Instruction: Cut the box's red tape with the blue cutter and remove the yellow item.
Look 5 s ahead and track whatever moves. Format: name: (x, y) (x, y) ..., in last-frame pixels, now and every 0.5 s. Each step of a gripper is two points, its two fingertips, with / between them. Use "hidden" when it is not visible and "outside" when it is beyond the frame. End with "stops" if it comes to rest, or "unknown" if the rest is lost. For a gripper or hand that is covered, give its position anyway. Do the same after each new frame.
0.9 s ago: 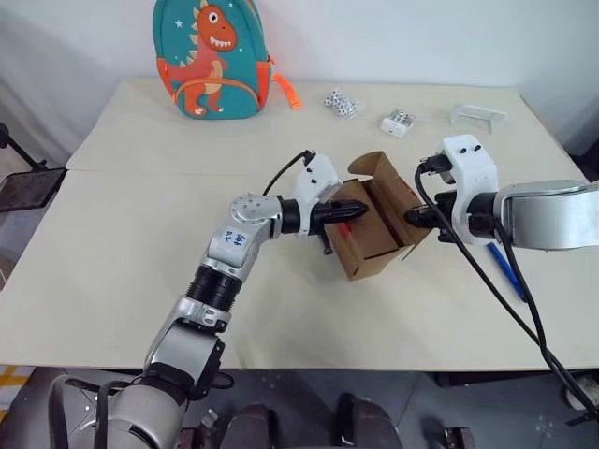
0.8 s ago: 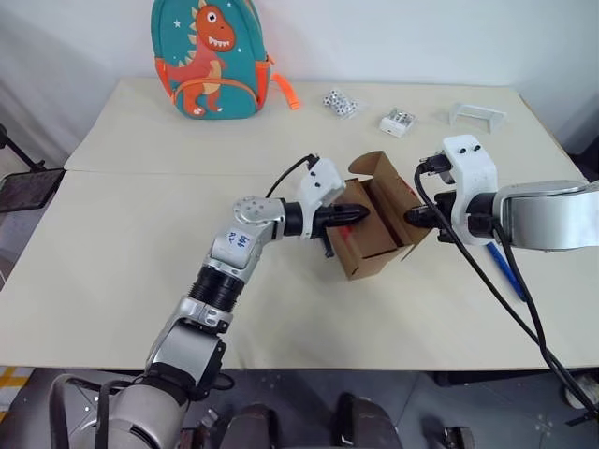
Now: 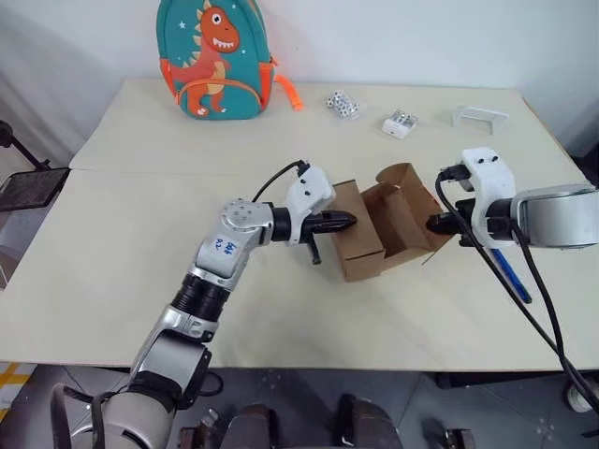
brown cardboard box: (387, 224) (380, 218) (371, 210) (366, 210) (366, 210) (364, 205) (364, 205) (364, 205) (370, 205) (370, 205) (377, 203)
yellow plush toy: hidden hidden (340, 236) (332, 239) (332, 238) (332, 237) (332, 237) (327, 237) (332, 237) (332, 237) (339, 239)
left gripper: (358, 221)/(356, 218) (335, 224)/(333, 221) (319, 237)/(317, 235) (306, 254)/(304, 252) (303, 252)/(302, 250) (285, 246)/(282, 243) (247, 239)/(244, 234) (183, 267)/(173, 224) (249, 240)/(241, 200) (331, 239)/(327, 210) (340, 238)/(336, 220)
right gripper: (426, 225)/(428, 223) (422, 214)/(424, 211) (414, 201)/(416, 198) (410, 201)/(413, 199) (399, 208)/(403, 206) (393, 198)/(407, 187) (422, 167)/(459, 137) (410, 242)/(431, 185) (437, 260)/(461, 201) (437, 252)/(466, 189) (435, 249)/(465, 188)

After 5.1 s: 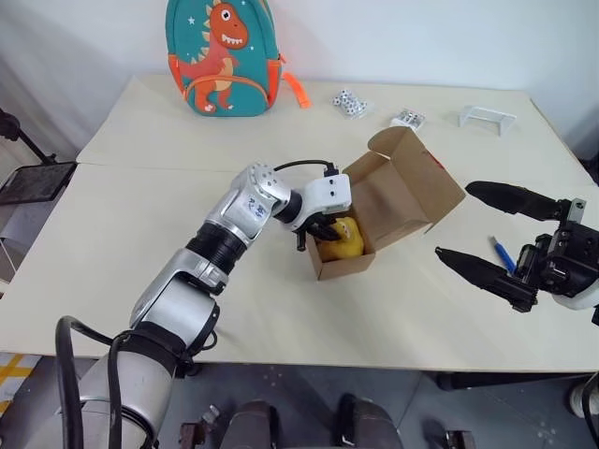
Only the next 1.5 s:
brown cardboard box: (378, 203) (371, 199) (359, 202) (359, 202)
yellow plush toy: (340, 239) (357, 197) (192, 206) (152, 254)
left gripper: (342, 238)/(338, 222) (356, 191)/(350, 185) (188, 201)/(176, 197) (150, 253)/(136, 247)
right gripper: (434, 249)/(464, 188) (439, 233)/(470, 178) (395, 239)/(417, 179) (358, 297)/(366, 235)

